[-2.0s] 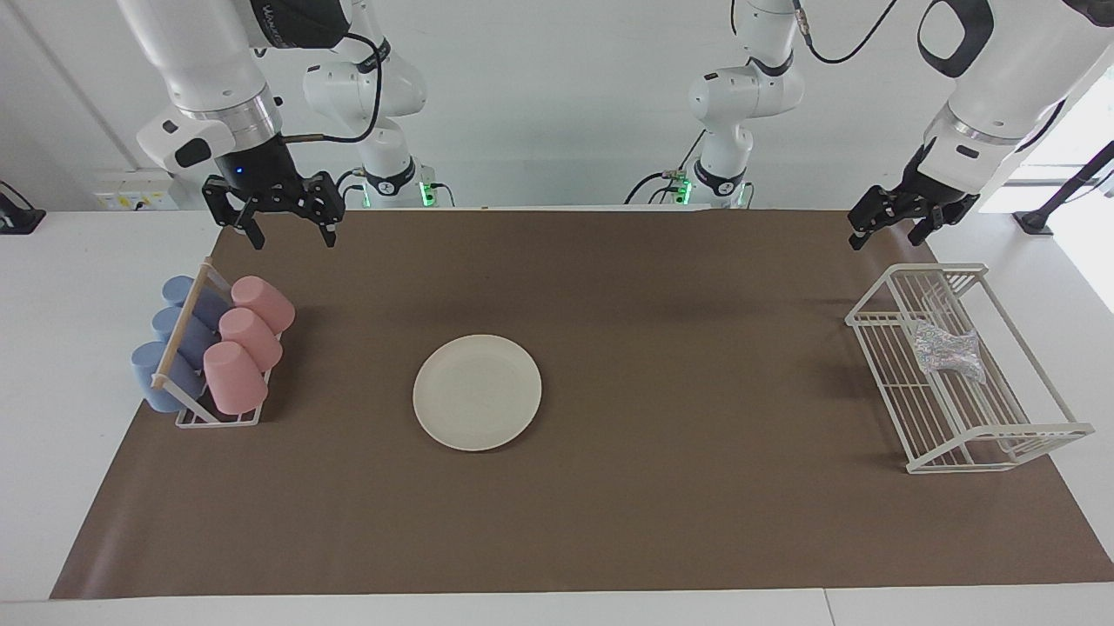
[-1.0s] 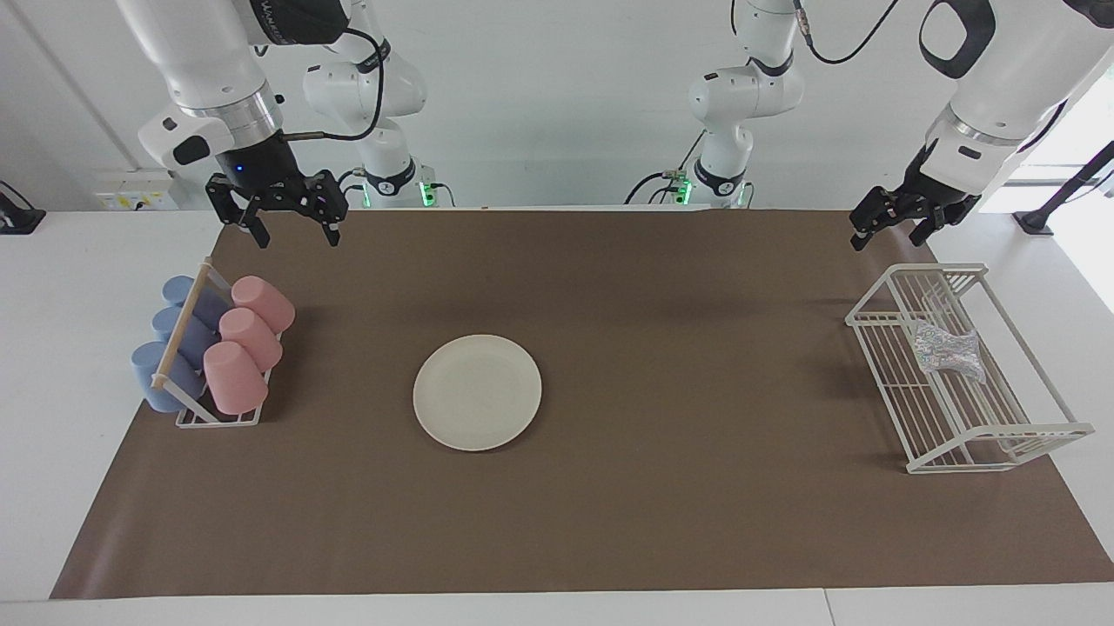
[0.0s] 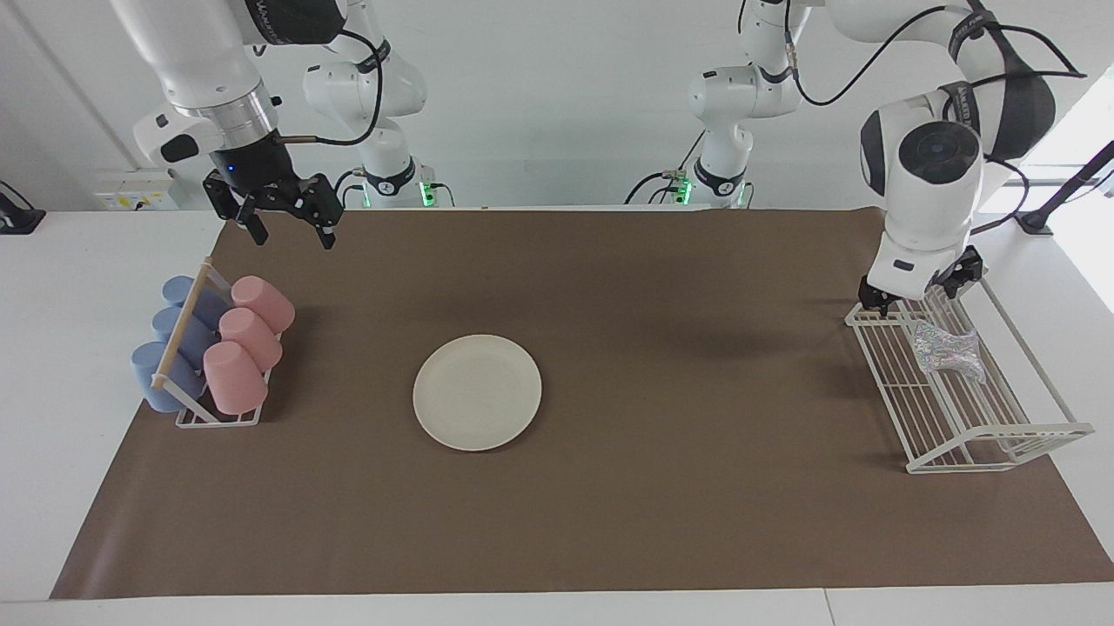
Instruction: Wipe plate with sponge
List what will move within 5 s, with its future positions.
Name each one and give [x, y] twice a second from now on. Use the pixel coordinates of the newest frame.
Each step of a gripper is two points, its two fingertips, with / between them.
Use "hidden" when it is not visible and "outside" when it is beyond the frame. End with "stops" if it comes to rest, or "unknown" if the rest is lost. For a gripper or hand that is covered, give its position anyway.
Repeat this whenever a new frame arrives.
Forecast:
silver mesh sponge: [947, 351] [947, 351] [947, 353] [954, 353] [953, 342] [889, 321] [851, 299] [751, 269] [694, 258] [616, 245] [604, 243]
robot's left gripper: [887, 320]/[949, 303] [896, 348]/[959, 333] [912, 352]/[954, 343] [930, 349]/[932, 349] [938, 336]/[940, 336] [891, 303]/[893, 303] [866, 278]/[867, 278] [778, 254]/[778, 255] [673, 233]/[673, 234] [646, 232]/[646, 233] [636, 229]/[635, 230]
robot's right gripper: [266, 240]/[328, 246] [275, 233]/[328, 250] [294, 226]/[323, 260] [315, 221]/[320, 264] [349, 222]/[348, 264] [354, 225]/[350, 268] [359, 226]/[355, 269] [394, 218]/[395, 259] [457, 209]/[464, 251] [554, 206]/[562, 248] [590, 216]/[603, 255]

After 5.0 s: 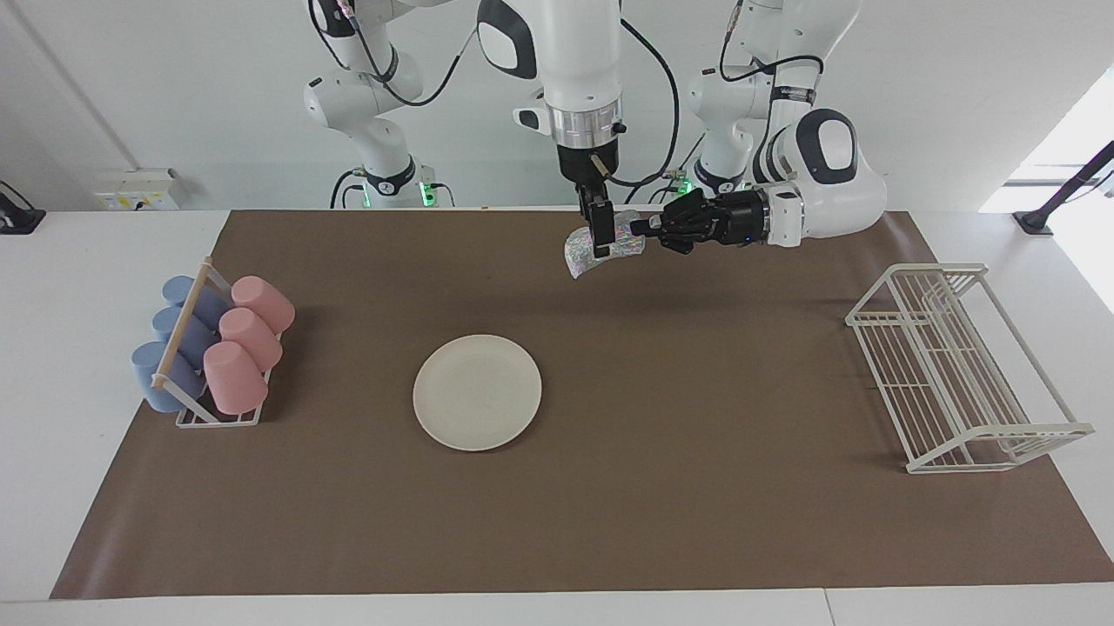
silver mesh sponge: [604, 243] [604, 243] [606, 242] [585, 252] [495, 312] [449, 360] [463, 375] [480, 385] [448, 395] [464, 394] [489, 390]
robot's left gripper: [636, 229]/[635, 230] [635, 230]/[635, 231] [635, 230]/[635, 231] [634, 222]/[634, 237] [659, 228]/[673, 257] [719, 253]/[744, 273] [774, 265]/[811, 279] [793, 274]/[832, 280] stops
robot's right gripper: [590, 216]/[602, 255] [591, 220]/[604, 258] [596, 241]/[600, 249] [574, 256]/[576, 260] [467, 330]/[468, 333] [441, 367]/[442, 370] [453, 392]/[455, 395] [489, 386]/[491, 389] [445, 402]/[446, 405] [446, 404]/[447, 407] [486, 396]/[487, 399]

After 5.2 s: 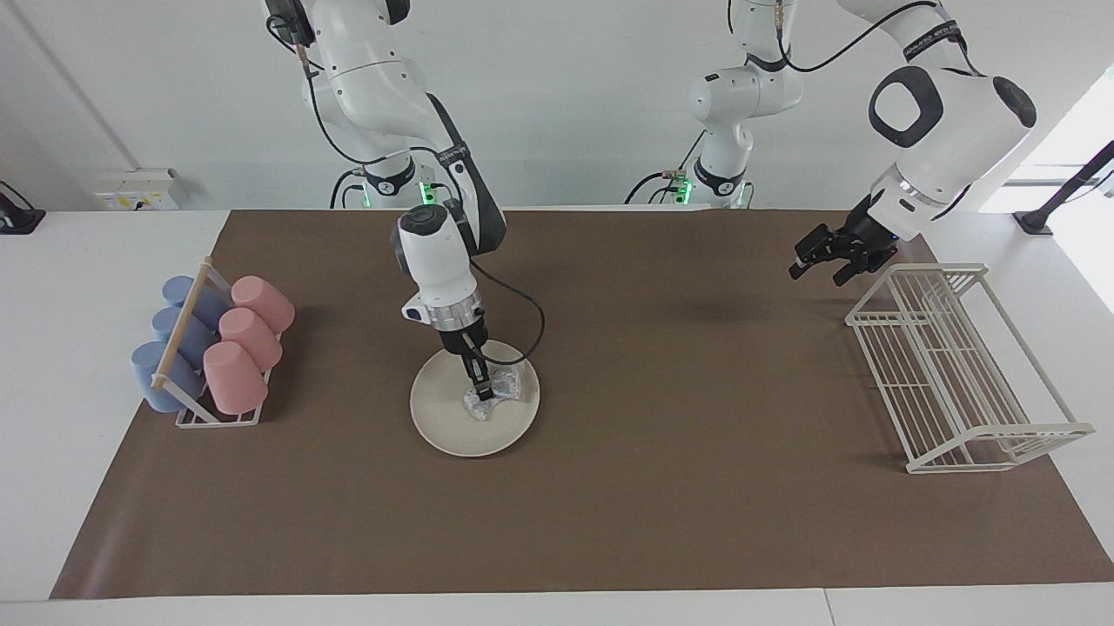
silver mesh sponge: [494, 389] [481, 395] [470, 362] [470, 296] [514, 266] [559, 266] [569, 271] [570, 272] [571, 272] [570, 272] [598, 278]
robot's left gripper: [792, 276]/[833, 282] [791, 278]/[833, 285] [793, 279]/[835, 286] [793, 280]/[833, 284] [746, 266]/[774, 275] [693, 240]/[707, 260] [641, 236]/[650, 265] [598, 244]/[613, 272] [588, 257]/[591, 262] [588, 259]/[588, 260] [603, 266]/[604, 267]
robot's right gripper: [483, 398]/[484, 401] [460, 407]/[461, 410] [458, 374]/[460, 377] [461, 298]/[463, 301] [506, 259]/[507, 263] [556, 273]/[557, 277] [560, 274]/[562, 278] [562, 275]/[563, 279] [563, 276]/[564, 280] [560, 272]/[564, 282] [515, 254]/[531, 293]

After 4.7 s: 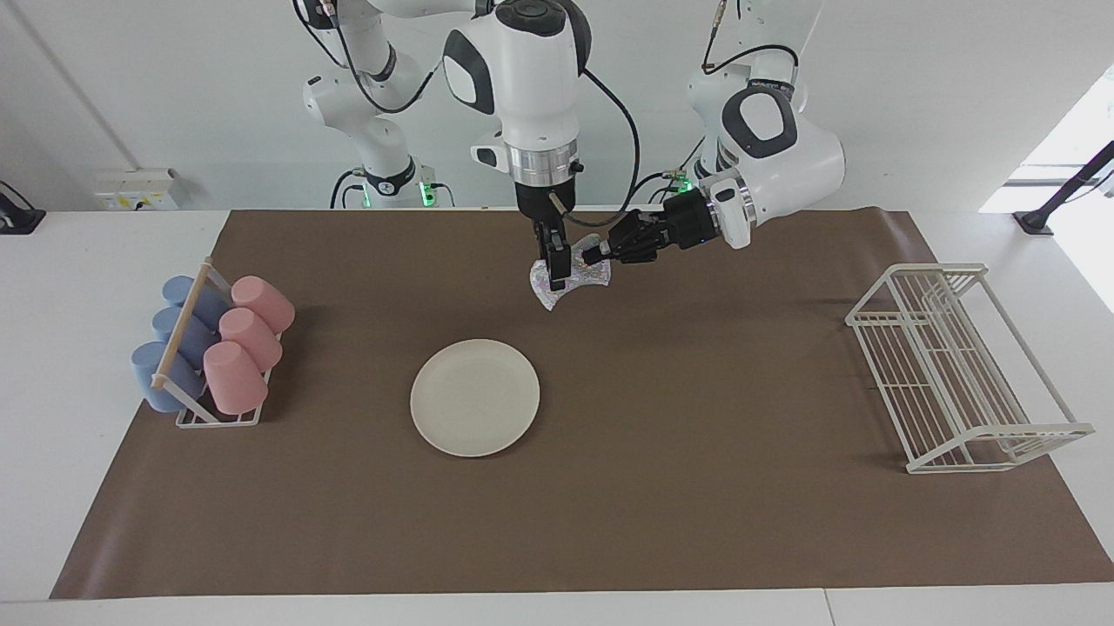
silver mesh sponge: [569, 273] [622, 282] [724, 278] [771, 270] [888, 258] [964, 277] [953, 313] [941, 313] stops
robot's left gripper: [589, 259]/[589, 260] [639, 272]/[640, 272] [737, 267]/[738, 268] [809, 249]/[811, 249] [892, 241]/[895, 240] [961, 254]/[963, 252] [945, 300]/[948, 300] [922, 308]/[924, 307] [911, 309]/[927, 305] [889, 313]/[948, 296] [890, 306]/[951, 283]
robot's right gripper: [551, 264]/[559, 288] [483, 250]/[505, 288] [337, 244]/[386, 271] [226, 237]/[294, 242] [203, 211]/[274, 210] [207, 218]/[274, 217] [218, 217]/[283, 214] stops

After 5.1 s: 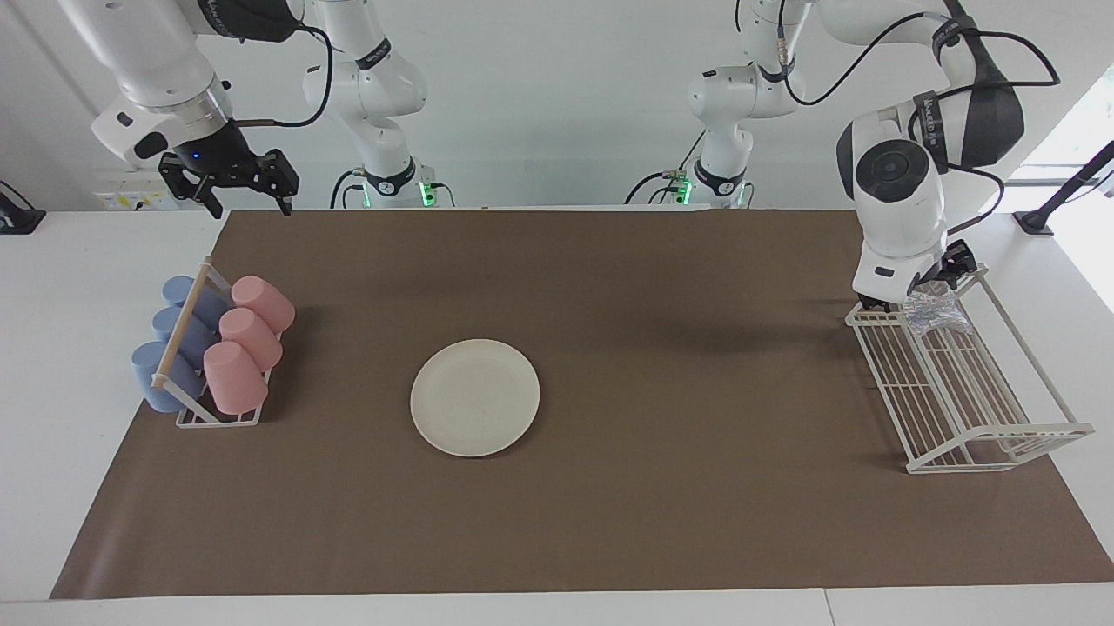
robot's left gripper: [889, 298]/[949, 274] [858, 263]/[913, 243] [839, 258]/[892, 241] stops

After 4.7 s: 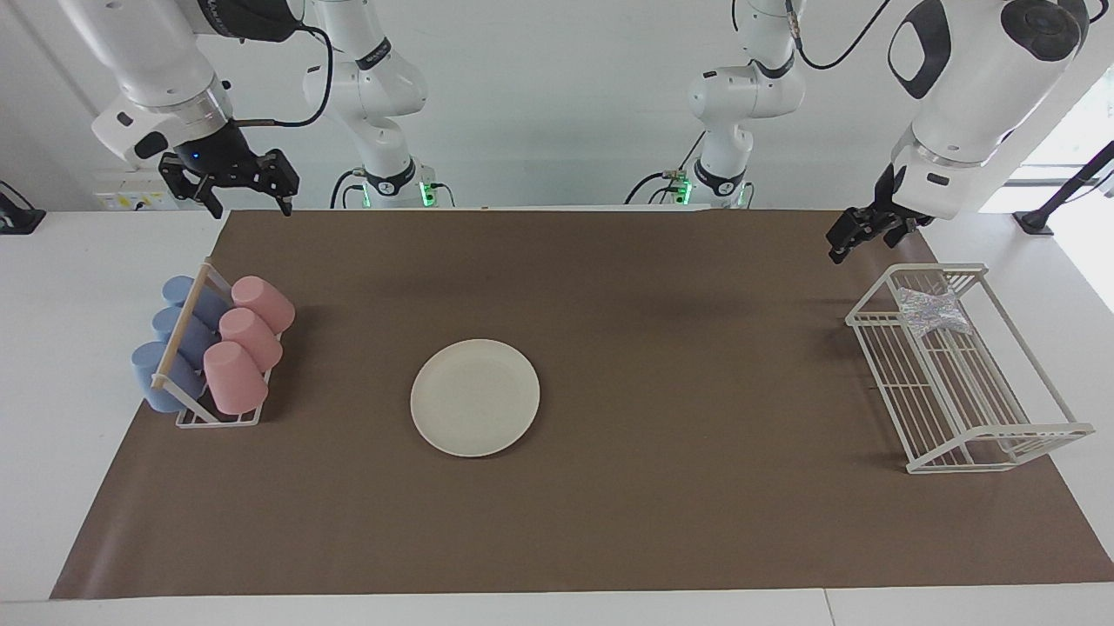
robot's left gripper: [838, 257]/[889, 242] [839, 257]/[889, 242] [847, 258]/[897, 242] [861, 258]/[908, 241] stops

